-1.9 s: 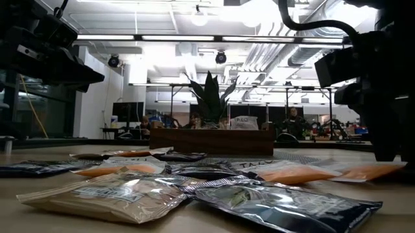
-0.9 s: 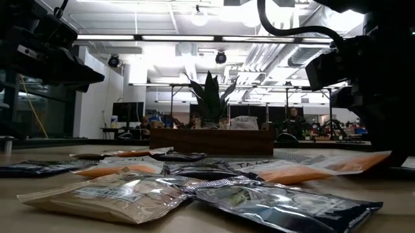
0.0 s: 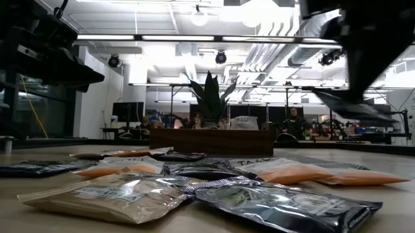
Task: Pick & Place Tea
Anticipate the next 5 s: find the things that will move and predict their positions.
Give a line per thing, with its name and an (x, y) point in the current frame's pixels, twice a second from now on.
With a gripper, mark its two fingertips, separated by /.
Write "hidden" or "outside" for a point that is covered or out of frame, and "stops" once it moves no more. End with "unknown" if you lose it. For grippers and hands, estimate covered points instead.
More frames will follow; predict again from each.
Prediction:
black and green tea packet: (355, 109) (260, 111) (207, 106) (188, 110) (180, 116) (177, 121) (179, 126) (179, 127) stops
robot's right gripper: (351, 98)/(351, 98) (258, 102)/(258, 102) (214, 103)/(214, 103) (197, 102)/(197, 102) (185, 112)/(185, 112) (186, 111)/(186, 111) (190, 114)/(190, 114) (188, 120)/(190, 115) (185, 122)/(188, 112) (187, 113)/(190, 105) (189, 128)/(191, 125)

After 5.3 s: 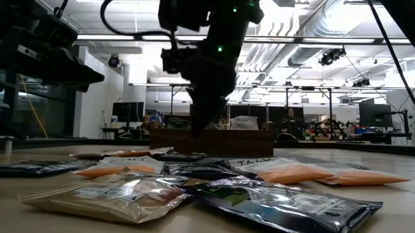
dark foil tea packet: (180, 157) (178, 156) (176, 156) (176, 156) (175, 156) (174, 154) (172, 153) (174, 143) (176, 132) (178, 121) (180, 109)
orange and white tea packet: (137, 153) (137, 152) (137, 152) (137, 152) (138, 152) (138, 151) (138, 150) (137, 147) (137, 144) (136, 143) (137, 148)
robot's right gripper: (191, 136)/(194, 134) (193, 149)/(197, 144) (193, 161)/(198, 155) (195, 173)/(200, 167) (195, 178)/(202, 174) (197, 178)/(201, 176) (199, 176)/(199, 176) (198, 167)/(198, 167) (198, 141)/(198, 141) (193, 115)/(193, 115) (194, 96)/(194, 96)

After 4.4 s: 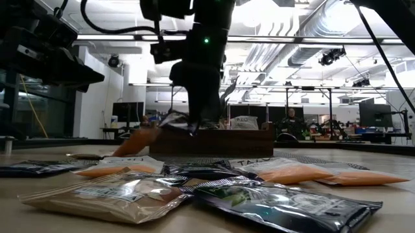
dark foil tea packet: (178, 123) (180, 111) (182, 99) (181, 106) (180, 117) (178, 127) (178, 130) (177, 133) stops
orange and white tea packet: (136, 142) (137, 147) (138, 153) stops
robot's right gripper: (192, 118)/(192, 118) (194, 100)/(194, 100) (192, 88)/(192, 88) (189, 97)/(189, 97) (188, 105)/(188, 105) (185, 116)/(185, 116) (185, 117)/(185, 117) (183, 120)/(183, 120) (181, 125)/(181, 125) (181, 124)/(183, 114) (171, 123)/(174, 116)

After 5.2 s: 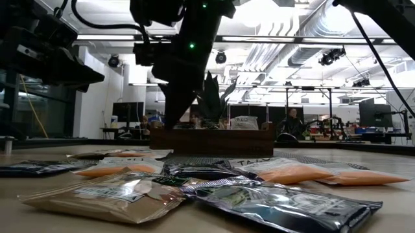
orange and white tea packet: (138, 154) (138, 154) (138, 153) (137, 152) (141, 148) (162, 131) (182, 115) (202, 103) (219, 109) (235, 116) (246, 122)
robot's right gripper: (165, 128)/(168, 124) (161, 143)/(166, 139) (157, 156)/(163, 153) (157, 164)/(164, 163) (163, 165)/(163, 165) (170, 148)/(170, 148) (189, 105)/(189, 105) (214, 91)/(214, 91) (242, 73)/(242, 73) (257, 101)/(257, 101) (258, 116)/(258, 116)

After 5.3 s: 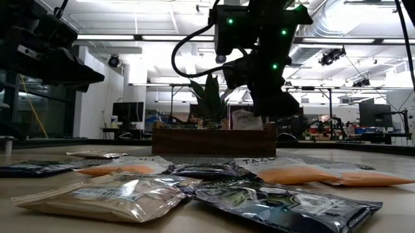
orange and white tea packet: (361, 176) (361, 176) (361, 176) (361, 176) (361, 176) (361, 176) (361, 176) (358, 176) (353, 175) (339, 156) (324, 133)
orange and white tea packet: (288, 170) (288, 170) (288, 170) (288, 170) (288, 170) (288, 170) (288, 170) (287, 170) (284, 168) (274, 161) (262, 151)
robot's right gripper: (256, 116)/(256, 116) (257, 117)/(256, 114) (249, 106)/(247, 97) (230, 111)/(228, 105) (242, 120)/(238, 118) (293, 116)/(283, 120) (330, 131)/(314, 132) (347, 159)/(328, 157) (345, 183)/(328, 178) (343, 184)/(337, 183) (330, 153)/(329, 153)

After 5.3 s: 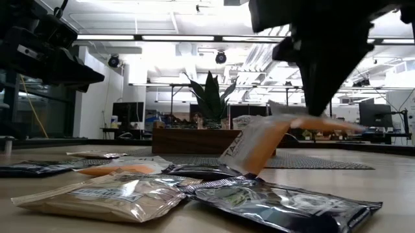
orange and white tea packet: (315, 120) (267, 94) (249, 88) (248, 110) (249, 119) (248, 124) (248, 129) stops
orange and white tea packet: (255, 145) (261, 163) (263, 166) stops
robot's right gripper: (312, 116)/(312, 116) (274, 90)/(274, 90) (251, 74)/(251, 74) (254, 100)/(254, 100) (257, 113)/(257, 112) (257, 118)/(256, 112) (257, 119)/(256, 111) (263, 111)/(262, 104) (272, 129)/(266, 125) (256, 137)/(248, 133) (250, 145)/(241, 142)

